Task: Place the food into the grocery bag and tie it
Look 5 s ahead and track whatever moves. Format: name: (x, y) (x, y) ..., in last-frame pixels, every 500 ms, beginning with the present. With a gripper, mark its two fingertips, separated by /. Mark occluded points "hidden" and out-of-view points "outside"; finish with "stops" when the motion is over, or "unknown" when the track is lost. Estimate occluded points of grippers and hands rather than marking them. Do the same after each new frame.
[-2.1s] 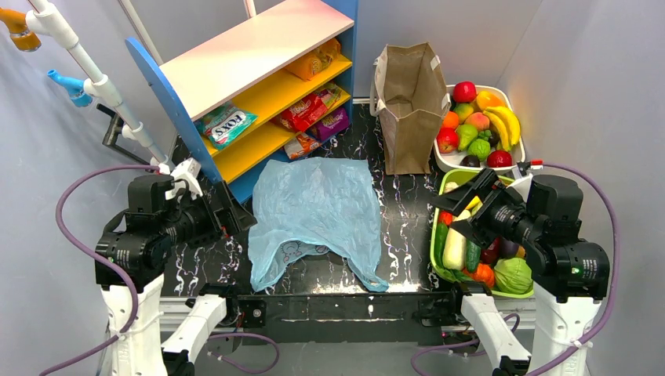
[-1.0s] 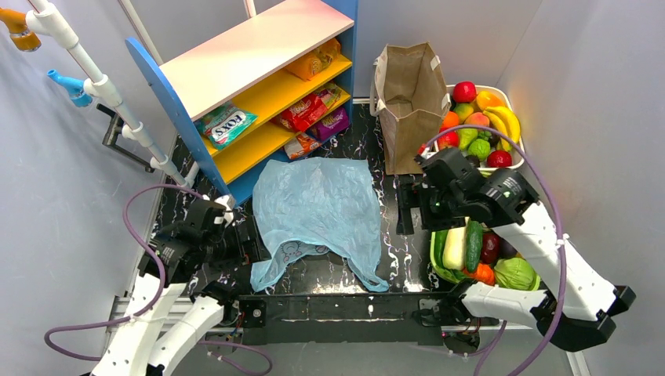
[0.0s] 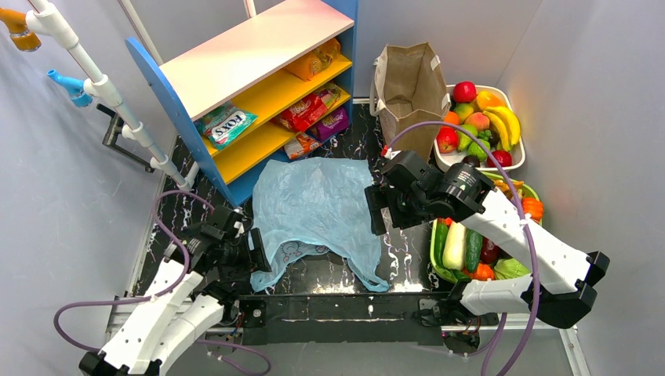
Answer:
light blue plastic bag: (316, 216) (313, 215) (310, 213) (310, 213) (310, 213) (319, 212) (347, 213) (371, 219) (376, 221) (377, 217) (378, 216)
robot's left gripper: (245, 277)/(269, 269) (262, 273)/(263, 273) (265, 243)/(266, 242) (265, 237)/(266, 236) (267, 233)/(268, 233) (267, 232)/(268, 231) (291, 215)/(293, 215) (283, 190)/(312, 180) (273, 166)/(301, 148) (288, 140)/(308, 126) (284, 130)/(303, 118)
robot's right gripper: (374, 229)/(406, 220) (372, 233)/(402, 221) (337, 238)/(357, 212) (312, 237)/(330, 210) (300, 230)/(315, 208) (317, 217)/(317, 217) (359, 219)/(359, 219) (384, 215)/(384, 215) (395, 203)/(395, 203) (397, 199)/(397, 199) (406, 200)/(406, 200)

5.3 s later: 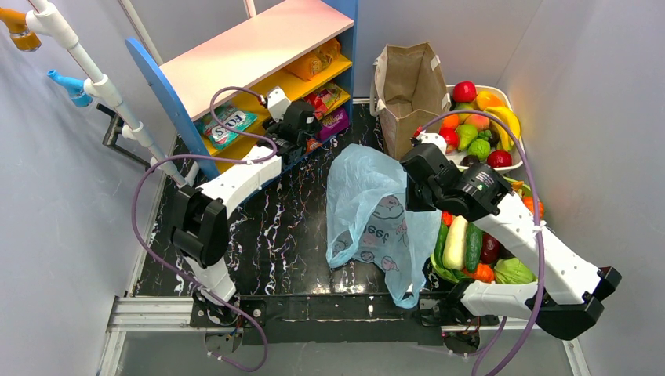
light blue plastic bag: (379, 215) (379, 217) (379, 218) (379, 219) (379, 219) (379, 218) (378, 214) (374, 208) (370, 201) (370, 203) (372, 192)
red snack packet: (300, 112) (300, 112) (300, 112) (298, 117) (295, 135) (287, 162) (284, 172) (308, 181) (337, 192) (352, 200) (346, 198)
robot's left gripper: (287, 133)/(307, 120) (286, 133)/(305, 121) (294, 128)/(302, 123) (295, 131)/(296, 131) (298, 147)/(300, 146) (290, 163)/(291, 163) (292, 165)/(293, 164) (313, 167)/(314, 167) (333, 185)/(333, 185) (349, 192)/(349, 192) (347, 194)/(347, 194)
robot's right gripper: (411, 200)/(411, 200) (413, 203)/(413, 203) (413, 205)/(413, 205) (412, 206)/(412, 206) (409, 205)/(409, 205) (399, 198)/(399, 198) (394, 188)/(394, 188) (382, 178)/(382, 178) (378, 169)/(378, 169) (374, 172)/(374, 172) (379, 174)/(379, 174)

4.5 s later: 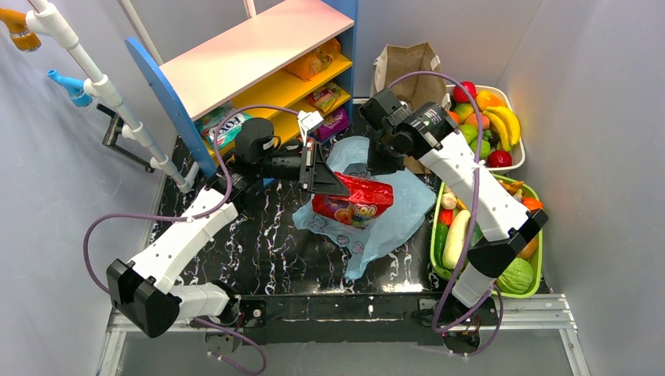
red snack packet: (352, 200) (346, 198) (350, 200) (361, 206) (382, 210) (392, 209) stops
robot's left gripper: (350, 192)/(350, 192) (347, 194)/(347, 194) (358, 203)/(359, 203) (373, 193)/(375, 194) (365, 192)/(386, 197) (309, 181)/(338, 191) (299, 211)/(328, 223) (316, 211)/(330, 221) (315, 178)/(316, 179) (286, 135)/(316, 156) (272, 112)/(299, 135)
robot's right gripper: (374, 172)/(374, 172) (379, 175)/(379, 175) (371, 179)/(371, 179) (370, 178)/(370, 178) (371, 182)/(371, 182) (371, 188)/(371, 188) (373, 194)/(373, 194) (373, 193)/(373, 193) (369, 189)/(369, 189) stops

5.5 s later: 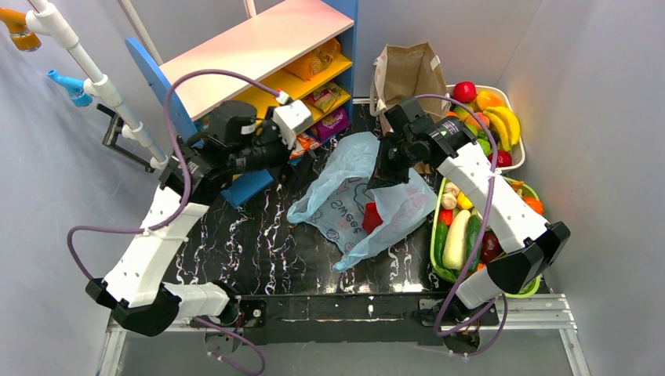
teal Fox's candy packet: (223, 126) (223, 126) (223, 126) (223, 126) (223, 126) (223, 126) (222, 127) hidden (304, 183) (324, 227) (334, 222)
robot's left gripper: (295, 146)/(319, 175) (266, 116)/(290, 132) (250, 110)/(270, 125) (248, 114)/(262, 126) (240, 113)/(251, 122) (229, 118)/(237, 124) (231, 128)/(233, 129) (258, 135)/(259, 136) (295, 169)/(296, 170) (318, 214)/(318, 215) (326, 214)/(327, 215)
robot's right gripper: (369, 186)/(369, 186) (369, 187)/(369, 187) (370, 190)/(370, 190) (372, 192)/(372, 192) (375, 195)/(375, 195) (375, 196)/(375, 196) (377, 198)/(377, 198) (374, 194)/(374, 194) (371, 187)/(371, 187) (369, 183)/(369, 183) (367, 180)/(367, 180)

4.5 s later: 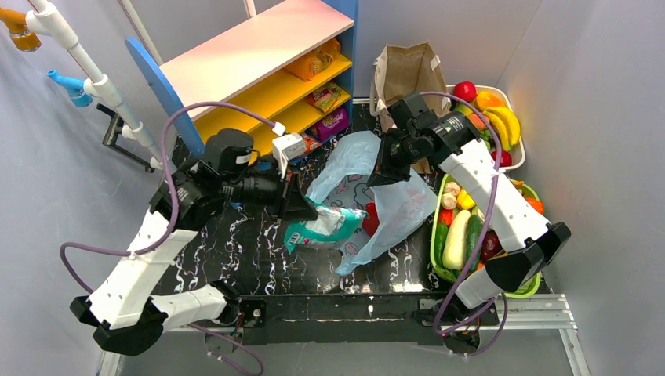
teal Fox's candy packet: (324, 227) (334, 222) (345, 210) (353, 199) (353, 204) stops
robot's left gripper: (317, 213)/(317, 214) (326, 214)/(327, 215) (344, 205)/(345, 206) (355, 194)/(356, 195) (355, 181)/(377, 196) (324, 170)/(350, 187) (291, 195)/(320, 209) (299, 207)/(320, 219) (309, 214)/(310, 215) (286, 216)/(312, 227) (320, 220)/(335, 239)

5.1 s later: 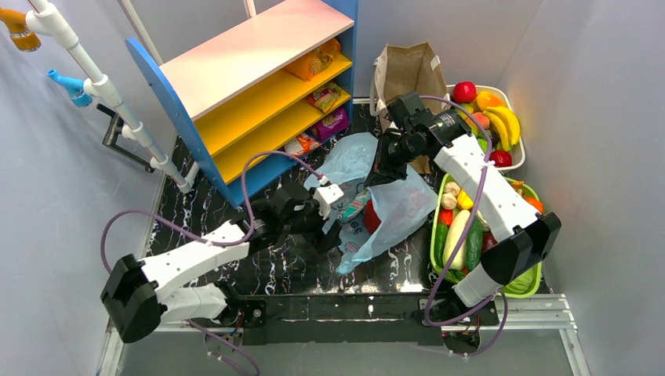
teal Fox's candy packet: (353, 209) (353, 208) (347, 206) (329, 185) (349, 139) (392, 103) (406, 99) (411, 103) (417, 105) stops
robot's left gripper: (326, 220)/(341, 242) (342, 215)/(348, 225) (341, 220)/(341, 221) (315, 192)/(316, 193) (360, 131)/(361, 132) (398, 89)/(399, 90) (406, 60)/(407, 61) (409, 52)/(414, 54) (381, 82)/(408, 91) (340, 113)/(364, 136) (332, 189)/(346, 213)
robot's right gripper: (366, 184)/(366, 184) (364, 186)/(364, 186) (370, 181)/(370, 181) (378, 187)/(378, 187) (380, 197)/(380, 197) (386, 200)/(386, 200) (389, 204)/(389, 204) (389, 204)/(389, 204) (386, 200)/(386, 200) (381, 189)/(381, 189) (383, 193)/(383, 193)

